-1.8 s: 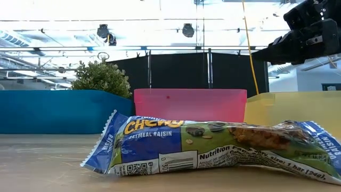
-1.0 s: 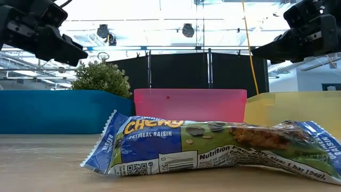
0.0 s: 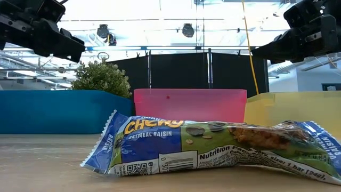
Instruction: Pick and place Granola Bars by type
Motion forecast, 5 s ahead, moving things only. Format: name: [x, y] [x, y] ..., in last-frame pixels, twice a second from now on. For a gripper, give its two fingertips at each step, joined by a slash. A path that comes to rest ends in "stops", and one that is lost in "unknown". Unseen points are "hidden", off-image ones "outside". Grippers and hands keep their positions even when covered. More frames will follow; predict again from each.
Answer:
Chewy oatmeal raisin granola bar: [214, 146] [214, 146] [214, 146] [214, 146] [214, 146] [214, 146] [205, 115] [190, 63] [175, 12] hidden hidden
robot's left gripper: [83, 47]/[83, 47] [86, 53]/[86, 53] [87, 62]/[86, 61] [85, 68]/[83, 67] [85, 68]/[83, 67] [87, 65]/[85, 64] [89, 62]/[87, 62] [90, 61]/[88, 61] [91, 57]/[89, 57] [92, 61]/[90, 60] [94, 62]/[93, 61]
robot's right gripper: [250, 53]/[250, 53] [249, 39]/[249, 39] [244, 10]/[244, 10] outside outside [213, 44]/[196, 59] outside/[225, 166] [216, 165]/[209, 157] [180, 27]/[179, 27] [186, 103]/[186, 103] [195, 116]/[194, 115]

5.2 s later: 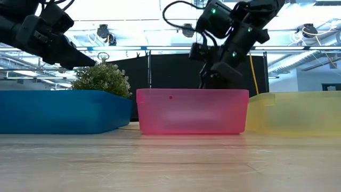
robot's left gripper: [95, 63]/[94, 62] [93, 68]/[93, 67] [91, 50]/[90, 50] [73, 31]/[73, 31] [79, 54]/[79, 54] [79, 52]/[79, 52] [79, 54]/[79, 54] [79, 61]/[79, 61] [80, 42]/[80, 42] stops
robot's right gripper: [194, 110]/[193, 108] [192, 67]/[191, 67] [211, 17]/[211, 17] [250, 23]/[250, 23] [258, 41]/[258, 41] [259, 50]/[259, 50] [261, 79]/[261, 79] [259, 73]/[259, 73] stops

